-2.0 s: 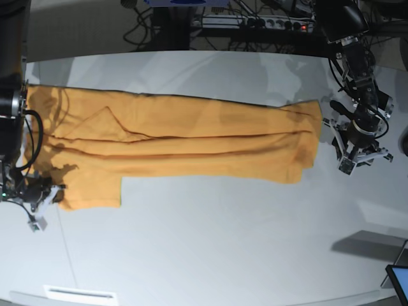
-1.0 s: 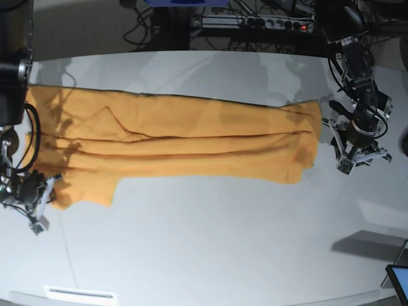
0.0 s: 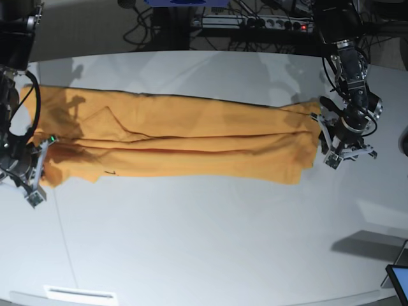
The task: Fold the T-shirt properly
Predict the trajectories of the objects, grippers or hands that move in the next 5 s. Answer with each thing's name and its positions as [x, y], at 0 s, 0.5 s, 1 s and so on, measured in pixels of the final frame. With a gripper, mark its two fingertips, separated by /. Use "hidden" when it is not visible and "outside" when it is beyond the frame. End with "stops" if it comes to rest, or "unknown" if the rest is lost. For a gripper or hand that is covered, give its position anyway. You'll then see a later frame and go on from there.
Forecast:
robot's left gripper: [335, 155]/[324, 149] [336, 157]/[326, 150] [339, 158]/[329, 152] [348, 166]/[338, 159] [352, 179]/[342, 173] [363, 175]/[352, 170] [362, 175]/[351, 170] [361, 174]/[350, 169] [362, 178]/[352, 173] stops
robot's right gripper: [40, 175]/[39, 176] [38, 159]/[36, 159] [43, 142]/[41, 143] [46, 124]/[45, 125] [48, 112]/[47, 113] [55, 107]/[38, 117] [35, 127]/[17, 135] [56, 149]/[37, 159] [85, 155]/[67, 167] [99, 153]/[82, 165] [98, 152]/[82, 162]

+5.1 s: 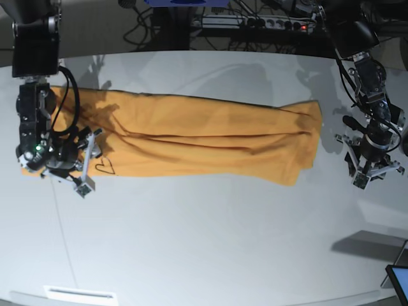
robot's left gripper: [362, 177]/[352, 172] [363, 177]/[352, 172] [362, 174]/[351, 169] [362, 172]/[351, 166] [363, 172]/[353, 167] [363, 173]/[352, 167] [363, 173]/[353, 167] [362, 172]/[352, 166] [363, 172]/[352, 167] [364, 176]/[354, 171] [384, 178]/[374, 175]
robot's right gripper: [97, 155]/[81, 166] [95, 160]/[78, 170] [90, 160]/[88, 160] [84, 161]/[83, 162] [86, 147]/[85, 148] [93, 129]/[92, 130] [97, 119]/[96, 120] [109, 111]/[97, 121] [106, 131]/[91, 143] [112, 143]/[97, 155] [146, 147]/[133, 161]

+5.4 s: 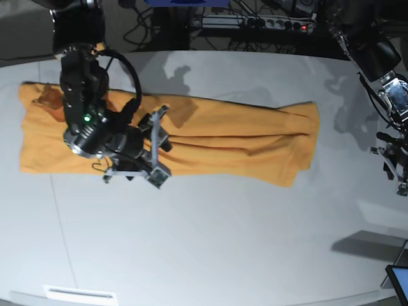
robot's left gripper: [400, 177]/[389, 174] [404, 164]/[394, 162] [402, 158]/[392, 155] [402, 158]/[391, 155] [401, 158]/[391, 156] [402, 159]/[391, 156] [402, 160]/[391, 157] [400, 160]/[390, 157] [373, 175]/[363, 173] [361, 181]/[351, 180] [354, 194]/[343, 191]
robot's right gripper: [167, 149]/[153, 162] [174, 154]/[165, 162] [180, 155]/[166, 168] [179, 156]/[168, 166] [173, 159]/[171, 161] [171, 160]/[171, 160] [168, 149]/[167, 149] [169, 126]/[168, 126] [170, 111]/[170, 112] [177, 100]/[164, 112] [167, 114]/[153, 126]

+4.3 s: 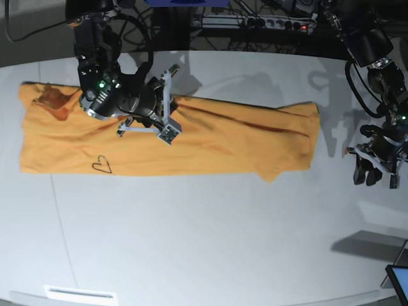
robot's left gripper: [364, 181]/[354, 180] [358, 180]/[348, 178] [349, 189]/[338, 186] [344, 181]/[334, 178] [320, 195]/[310, 192] [287, 191]/[279, 191] [287, 191]/[279, 192] [283, 191]/[276, 194] [275, 191]/[267, 195] [274, 187]/[266, 191] [270, 192]/[261, 195]
robot's right gripper: [172, 106]/[168, 111] [172, 105]/[159, 117] [167, 113]/[153, 125] [167, 113]/[153, 124] [167, 106]/[154, 118] [167, 106]/[154, 118] [167, 106]/[154, 117] [167, 106]/[154, 117] [167, 106]/[154, 117] [167, 106]/[154, 117] [167, 103]/[154, 114]

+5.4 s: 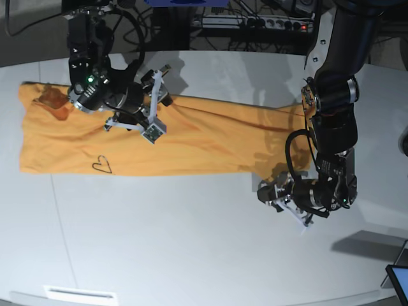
robot's left gripper: [267, 192]/[259, 194] [267, 187]/[258, 189] [268, 185]/[259, 186] [268, 182]/[258, 182] [274, 172]/[264, 170] [276, 170]/[275, 169] [286, 170]/[285, 170] [289, 176]/[289, 176] [287, 159]/[287, 159] [294, 142]/[294, 141] [312, 133]/[311, 133]

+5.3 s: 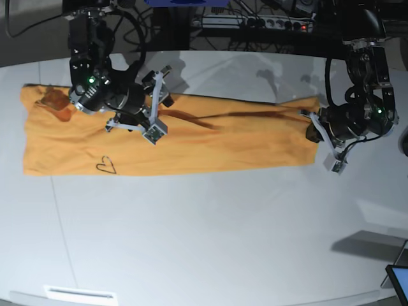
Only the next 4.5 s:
orange T-shirt: [164, 133] [164, 133] [164, 133] [164, 133] [164, 133] [164, 134] [164, 143] [172, 157] [165, 172] [155, 178]
robot's left gripper: [307, 132]/[306, 132] [300, 123]/[299, 123] [306, 133]/[294, 126] [324, 153]/[311, 149] [304, 155]/[292, 150] [293, 143]/[293, 143] [281, 140]/[281, 140] [297, 151]/[297, 151] [276, 162]/[276, 162] [263, 173]/[263, 173]
robot's right gripper: [167, 104]/[154, 115] [151, 121]/[136, 131] [150, 128]/[136, 138] [168, 125]/[155, 137] [167, 133]/[153, 145] [114, 146]/[114, 146] [126, 147]/[126, 147] [136, 163]/[136, 164] [110, 179]/[110, 179] [95, 181]/[94, 182]

